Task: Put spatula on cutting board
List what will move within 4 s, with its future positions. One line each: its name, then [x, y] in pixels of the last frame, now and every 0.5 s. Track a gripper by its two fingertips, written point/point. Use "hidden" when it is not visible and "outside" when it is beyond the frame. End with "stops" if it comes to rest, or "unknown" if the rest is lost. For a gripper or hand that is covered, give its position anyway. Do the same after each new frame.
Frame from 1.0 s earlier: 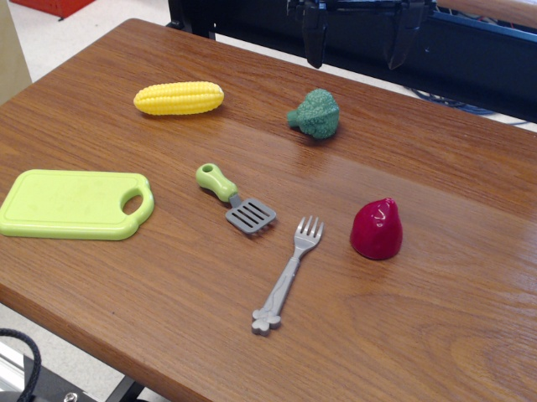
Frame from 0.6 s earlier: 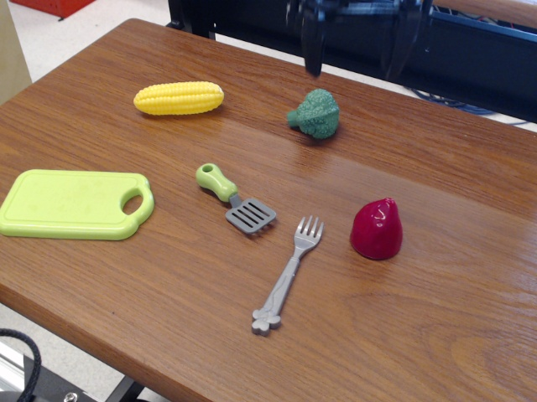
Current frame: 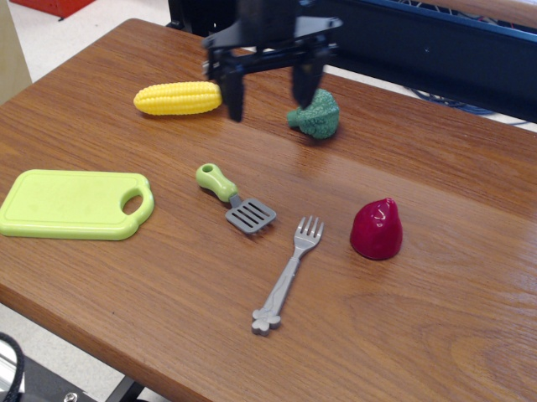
green-handled spatula: [236, 199] [236, 199] [236, 199] [241, 199] [240, 184] [165, 158] [110, 177] [92, 189] [85, 189]
black robot gripper: [236, 121]/[304, 108] [209, 177]/[273, 162] [207, 198]/[263, 178] [220, 204]/[250, 191] [222, 188]/[248, 181] [150, 163]/[178, 158] [95, 180]/[125, 175] [76, 191]/[110, 187] [64, 192]/[108, 189]

